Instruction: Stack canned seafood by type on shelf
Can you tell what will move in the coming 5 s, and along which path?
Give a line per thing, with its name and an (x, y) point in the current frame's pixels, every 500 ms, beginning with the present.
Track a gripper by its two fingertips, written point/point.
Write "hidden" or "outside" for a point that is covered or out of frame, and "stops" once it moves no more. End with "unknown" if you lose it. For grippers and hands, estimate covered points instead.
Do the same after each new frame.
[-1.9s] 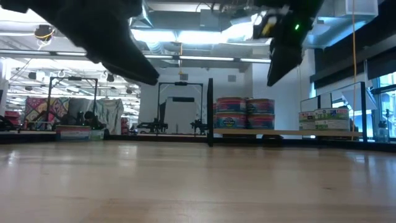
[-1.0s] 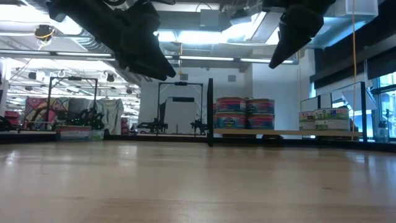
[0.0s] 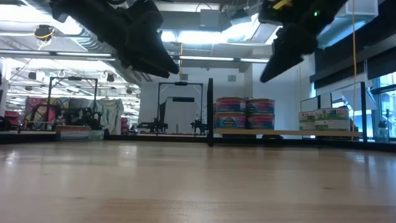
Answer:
pink and blue seafood can: (73, 133) (73, 133) (73, 133) (73, 133) (73, 133) (75, 133) (79, 134) (94, 134) (126, 136) (151, 139) (152, 139)
robot's left gripper: (168, 76)/(177, 72) (140, 103)/(147, 107) (115, 113)/(124, 119) (111, 110)/(119, 116) (106, 106)/(113, 112) (85, 112)/(89, 117) (73, 123)/(76, 128) (89, 124)/(92, 129) (133, 128)/(136, 130) (169, 116)/(170, 117) (150, 101)/(149, 100)
robot's right gripper: (262, 71)/(263, 70) (244, 74)/(246, 71) (241, 85)/(244, 84) (242, 85)/(244, 85) (243, 86)/(243, 85) (242, 91)/(241, 89) (240, 98)/(239, 95) (240, 98)/(240, 95) (241, 97)/(240, 97) (240, 96)/(239, 96) (231, 84)/(232, 89)

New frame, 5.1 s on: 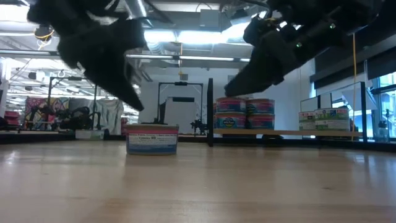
pink and blue seafood can: (152, 139) (151, 139) (146, 138) (129, 127) (154, 139) stops
robot's left gripper: (143, 108)/(140, 107) (135, 125)/(132, 125) (125, 133)/(121, 133) (111, 146)/(107, 147) (115, 140)/(112, 139) (134, 121)/(131, 118) (134, 127)/(128, 122) (132, 136)/(124, 136) (139, 145)/(131, 149) (144, 146)/(137, 149) (144, 146)/(138, 149)
robot's right gripper: (226, 79)/(226, 85) (208, 79)/(210, 87) (185, 87)/(188, 93) (165, 98)/(162, 89) (165, 101)/(165, 95) (189, 94)/(188, 95) (181, 100)/(183, 105) (172, 130)/(178, 134) (153, 137)/(163, 137) (149, 134)/(156, 134) (147, 145)/(155, 142)

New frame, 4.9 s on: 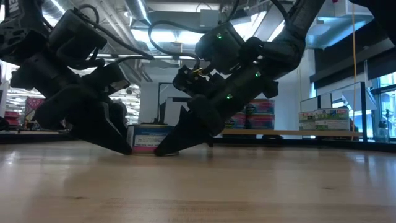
pink and blue seafood can: (153, 139) (152, 139) (161, 129) (159, 137) (156, 137) (157, 138) (157, 139) (158, 140) (157, 140) (150, 140) (144, 140)
robot's left gripper: (144, 146)/(138, 149) (141, 146)/(135, 148) (146, 130)/(142, 128) (136, 141)/(125, 149) (145, 128)/(131, 141) (144, 129)/(131, 141) (146, 128)/(134, 138) (140, 112)/(131, 115) (151, 111)/(148, 110) (135, 126)/(130, 130) (124, 132)/(118, 137)
robot's right gripper: (147, 145)/(155, 142) (149, 142)/(156, 140) (159, 126)/(164, 126) (165, 131)/(168, 130) (164, 130)/(168, 129) (163, 123)/(168, 125) (171, 103)/(175, 110) (175, 105)/(178, 111) (199, 140)/(198, 136) (190, 139)/(191, 135) (175, 131)/(177, 132)

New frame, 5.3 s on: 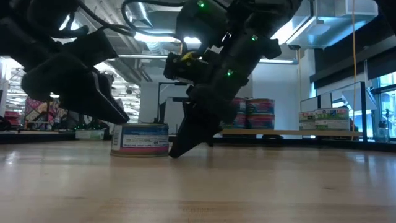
pink and blue seafood can: (140, 140) (122, 140) (114, 140) (111, 140) (108, 140) (108, 140) (100, 135) (98, 133) (104, 133) (107, 132) (107, 128)
robot's left gripper: (121, 130)/(114, 136) (104, 136)/(95, 137) (99, 137)/(89, 135) (99, 135)/(90, 133) (102, 116)/(89, 111) (84, 141)/(61, 145) (93, 144)/(69, 152) (93, 138)/(62, 147) (102, 129)/(74, 148) (104, 128)/(77, 146) (104, 128)/(80, 145)
robot's right gripper: (168, 142)/(173, 134) (158, 136)/(165, 129) (131, 112)/(146, 111) (124, 98)/(139, 96) (151, 103)/(157, 103) (129, 118)/(143, 119) (103, 130)/(124, 131) (91, 110)/(120, 126) (104, 110)/(132, 129) (103, 106)/(133, 129) (100, 98)/(131, 129)

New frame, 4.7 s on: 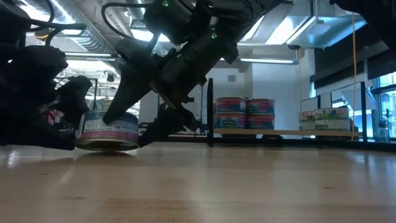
pink and blue seafood can: (107, 131) (106, 127) (108, 126) (107, 127) (110, 127) (116, 123) (112, 120) (111, 123) (153, 114) (202, 104) (249, 96)
robot's left gripper: (103, 129)/(77, 146) (106, 125)/(83, 143) (113, 114)/(95, 135) (114, 110)/(95, 136) (107, 118)/(85, 138) (115, 109)/(102, 111) (115, 108)/(103, 100) (115, 107)/(103, 100) (124, 112)/(114, 104) (138, 97)/(136, 94) (144, 93)/(145, 92)
robot's right gripper: (103, 104)/(133, 129) (99, 97)/(130, 128) (100, 98)/(131, 128) (101, 99)/(132, 129) (103, 102)/(131, 129) (156, 102)/(166, 112) (115, 87)/(129, 89) (112, 99)/(120, 99) (139, 106)/(144, 106) (204, 80)/(206, 79) (261, 75)/(263, 74)

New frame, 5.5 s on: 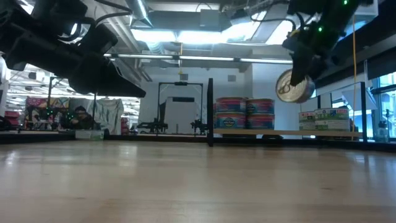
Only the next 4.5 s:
pink and blue seafood can: (295, 87) (293, 97) (254, 105) (220, 105) (202, 94) (195, 84) (190, 79) (184, 74) (181, 64) (177, 54)
robot's left gripper: (145, 92)/(145, 94) (145, 92)/(145, 94) (145, 92)/(146, 93) (149, 90)/(149, 84) (164, 85)/(165, 69) (189, 84)/(191, 70) (191, 82)/(191, 72) (178, 79)/(180, 69) (174, 71)/(175, 57) (174, 62)/(174, 46)
robot's right gripper: (291, 78)/(300, 80) (293, 93)/(303, 96) (255, 80)/(261, 93) (213, 91)/(217, 106) (200, 72)/(203, 84) (197, 61)/(199, 74) (196, 53)/(196, 69) (226, 59)/(224, 66) (217, 54)/(220, 61) (209, 27)/(206, 29)

